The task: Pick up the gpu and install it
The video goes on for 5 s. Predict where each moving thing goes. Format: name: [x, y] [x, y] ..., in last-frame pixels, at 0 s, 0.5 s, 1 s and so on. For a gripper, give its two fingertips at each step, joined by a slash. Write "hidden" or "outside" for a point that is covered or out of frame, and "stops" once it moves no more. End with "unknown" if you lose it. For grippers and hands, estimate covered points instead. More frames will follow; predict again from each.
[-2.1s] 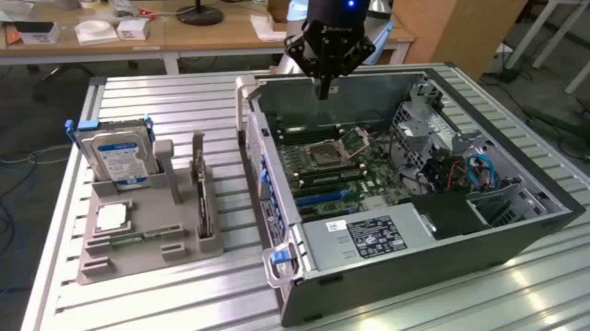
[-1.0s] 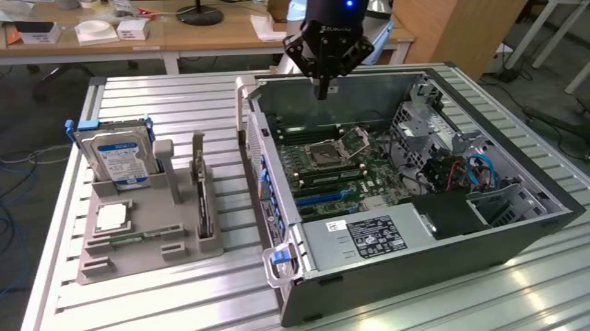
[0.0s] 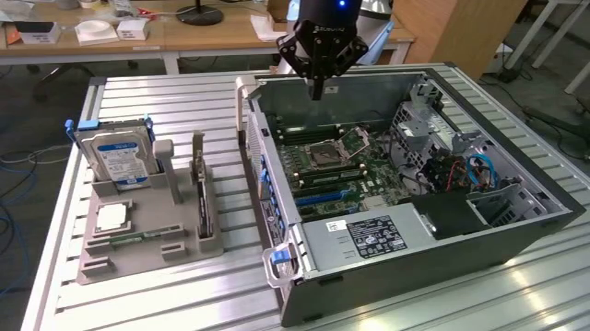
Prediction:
gripper: [313, 101]/[313, 101] [311, 101]/[311, 101] [309, 101]/[309, 101] [306, 102]/[306, 102] [304, 102]/[304, 102] [301, 102]/[301, 102] [297, 103]/[297, 103] [293, 103]/[293, 103] [290, 103]/[290, 103] [287, 104]/[287, 104] [284, 104]/[284, 104]

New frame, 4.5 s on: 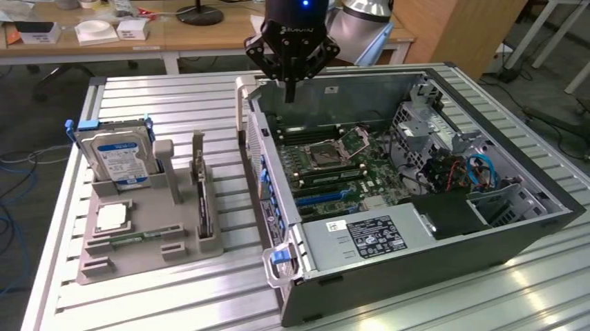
gripper: [287, 104]/[287, 104] [284, 104]/[284, 104] [281, 104]/[281, 104] [278, 105]/[278, 105] [274, 105]/[274, 105] [272, 105]/[272, 105] [269, 106]/[269, 106] [266, 106]/[266, 106] [264, 106]/[263, 106] [261, 107]/[260, 107] [257, 107]/[257, 107]

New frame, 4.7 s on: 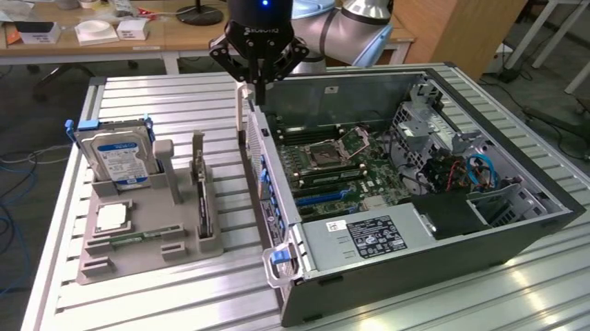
gripper: [259, 107]/[259, 107] [256, 107]/[256, 107] [253, 107]/[253, 107] [250, 108]/[250, 108] [247, 108]/[247, 108] [245, 108]/[244, 108] [241, 109]/[241, 109] [238, 109]/[238, 109] [235, 109]/[235, 109] [232, 110]/[232, 110] [228, 110]/[228, 110]

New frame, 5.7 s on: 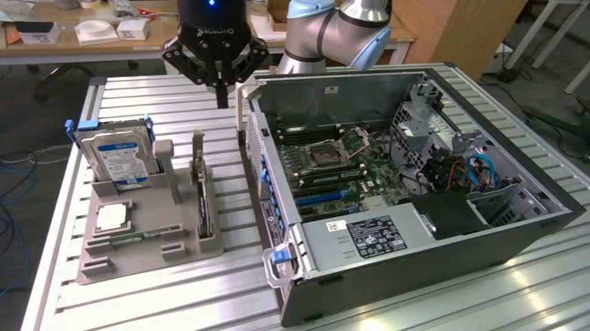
gripper: [223, 110]/[222, 110] [218, 111]/[218, 111] [214, 111]/[214, 111] [209, 112]/[209, 112] [205, 112]/[205, 112] [200, 113]/[200, 113] [196, 113]/[196, 113] [193, 114]/[193, 114] [190, 114]/[189, 114] [186, 114]/[186, 114] [182, 115]/[182, 115]

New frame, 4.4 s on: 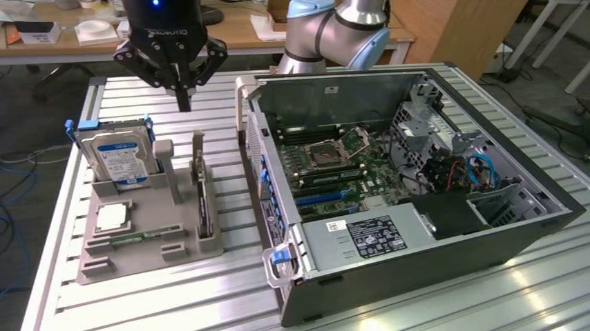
gripper: [187, 114]/[187, 114] [183, 115]/[183, 115] [179, 115]/[179, 115] [175, 115]/[175, 115] [171, 116]/[171, 116] [167, 116]/[167, 116] [162, 117]/[162, 117] [161, 117]/[161, 117] [161, 117]/[161, 117] [161, 119]/[161, 119] [166, 121]/[166, 121]

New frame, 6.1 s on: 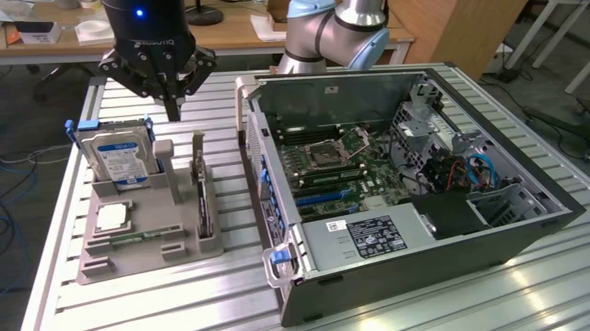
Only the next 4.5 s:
gripper: [176, 124]/[176, 124] [176, 124]/[176, 124] [176, 124]/[176, 124] [184, 123]/[169, 124] [190, 122]/[162, 124] [190, 122]/[162, 125] [190, 125]/[162, 127] [190, 127]/[161, 130] stops

